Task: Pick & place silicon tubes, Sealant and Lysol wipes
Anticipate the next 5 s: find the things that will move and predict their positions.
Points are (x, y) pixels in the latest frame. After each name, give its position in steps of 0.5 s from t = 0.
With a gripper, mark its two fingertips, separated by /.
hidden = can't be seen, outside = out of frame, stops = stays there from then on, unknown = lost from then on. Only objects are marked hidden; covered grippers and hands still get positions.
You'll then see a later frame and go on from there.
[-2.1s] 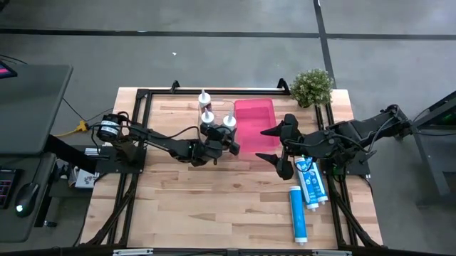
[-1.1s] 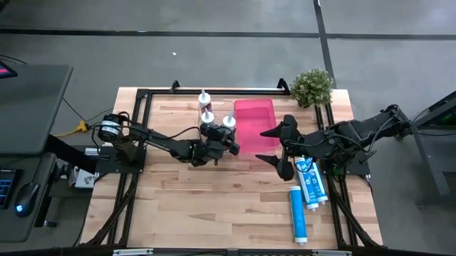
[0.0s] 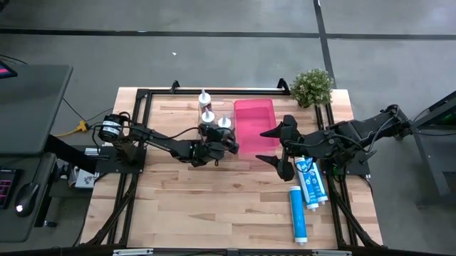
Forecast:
amber sealant bottle with white cap: (224, 131) (224, 134) (225, 139) (221, 139) stops
robot's left gripper: (224, 122)/(235, 128) (226, 124)/(236, 130) (225, 127)/(235, 134) (219, 127)/(230, 134) (213, 125)/(224, 133) (201, 134)/(212, 146) (175, 135)/(182, 149) (172, 137)/(176, 152) (168, 141)/(168, 156) (167, 143)/(166, 159) (168, 145)/(166, 160)
robot's right gripper: (257, 157)/(260, 136) (256, 156)/(260, 136) (257, 156)/(260, 136) (256, 155)/(260, 135) (256, 155)/(261, 135) (257, 155)/(261, 135) (261, 153)/(269, 139) (250, 184)/(258, 174) (249, 204)/(260, 192) (280, 232)/(295, 224) (293, 239)/(308, 234)

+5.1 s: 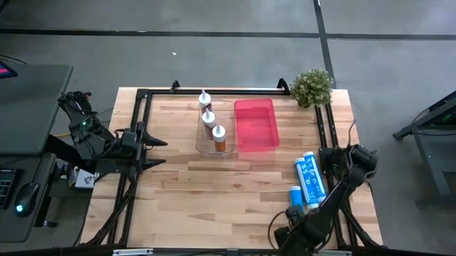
blue silicone tube: (298, 215) (298, 213) (296, 213) (290, 210) (279, 202) (256, 179) (252, 176) (253, 154) (256, 122) (247, 115) (244, 117)
robot's left gripper: (168, 145)/(166, 160) (168, 146)/(166, 161) (168, 145)/(166, 161) (168, 144)/(166, 160) (168, 144)/(166, 160) (171, 148)/(170, 163) (178, 153)/(179, 168) stops
robot's right gripper: (292, 235)/(308, 230) (293, 229)/(307, 225) (290, 229)/(302, 226) (292, 231)/(301, 227) (277, 220)/(284, 217) (249, 196)/(254, 192) (249, 197)/(253, 191) (249, 171)/(255, 167) (249, 138)/(255, 136) (241, 128)/(248, 127) (240, 131)/(248, 129)

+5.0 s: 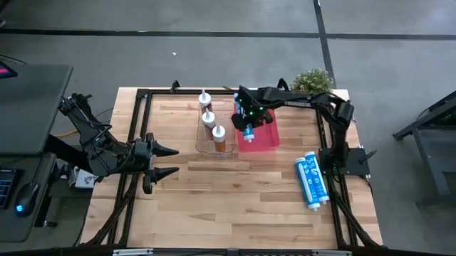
blue silicone tube: (244, 117) (247, 123) (246, 123) (244, 127) stops
robot's right gripper: (240, 131)/(248, 129) (244, 136)/(252, 135) (242, 136)/(252, 135) (239, 134)/(248, 133) (255, 130)/(264, 126) (287, 151)/(297, 145) (298, 175)/(309, 169) (301, 185)/(313, 181) (299, 189)/(310, 186) (297, 191)/(306, 189) (296, 191)/(305, 189)

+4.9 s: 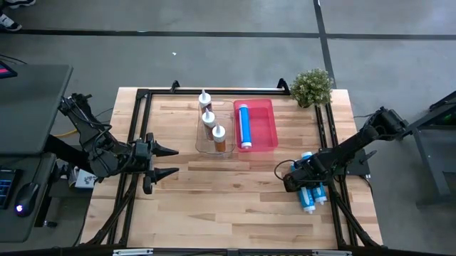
blue silicone tube: (302, 187) (298, 187) (286, 187) (278, 182) (262, 149) (257, 122) (255, 120) (254, 123) (253, 125) stops
robot's right gripper: (297, 191)/(306, 189) (293, 191)/(302, 189) (280, 191)/(288, 189) (273, 192)/(280, 189) (255, 161)/(262, 157) (250, 123)/(257, 122) (247, 123)/(254, 122) (248, 127)/(256, 127) (247, 127)/(257, 127) (244, 126)/(251, 125) (270, 124)/(277, 119)

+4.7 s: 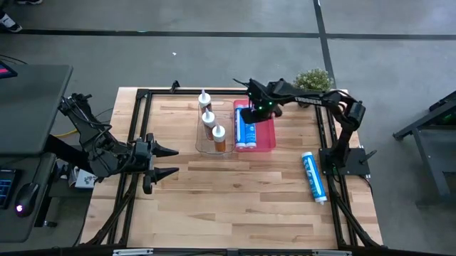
blue silicone tube: (313, 177) (313, 177) (313, 177) (313, 177) (313, 177) (313, 177) (313, 177) (313, 178) (312, 179) (309, 179) (302, 177)
robot's right gripper: (248, 124)/(255, 123) (279, 126)/(285, 120) (289, 144)/(296, 139) (301, 166)/(308, 162) (308, 179)/(315, 174) (314, 183)/(322, 180) (316, 187)/(327, 183) (315, 188)/(328, 184) (316, 192)/(327, 189) (308, 196)/(318, 194) (307, 196)/(316, 194)

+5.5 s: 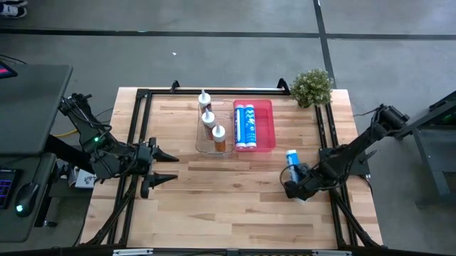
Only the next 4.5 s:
blue silicone tube: (296, 176) (281, 144) (267, 112) (262, 114) (262, 124) stops
robot's left gripper: (179, 161)/(178, 176) (179, 161)/(178, 176) (179, 161)/(178, 176) (179, 161)/(178, 176) (179, 161)/(178, 176) (179, 161)/(178, 176) (177, 158)/(175, 173) (176, 157)/(176, 161) (173, 143)/(173, 143) (172, 140)/(172, 140)
robot's right gripper: (293, 193)/(302, 191) (268, 168)/(276, 166) (258, 124)/(265, 123) (255, 132)/(263, 132) (258, 138)/(266, 138) (256, 138)/(266, 136) (260, 132)/(265, 127) (270, 147)/(270, 146) (282, 147)/(282, 146) (289, 146)/(289, 146)

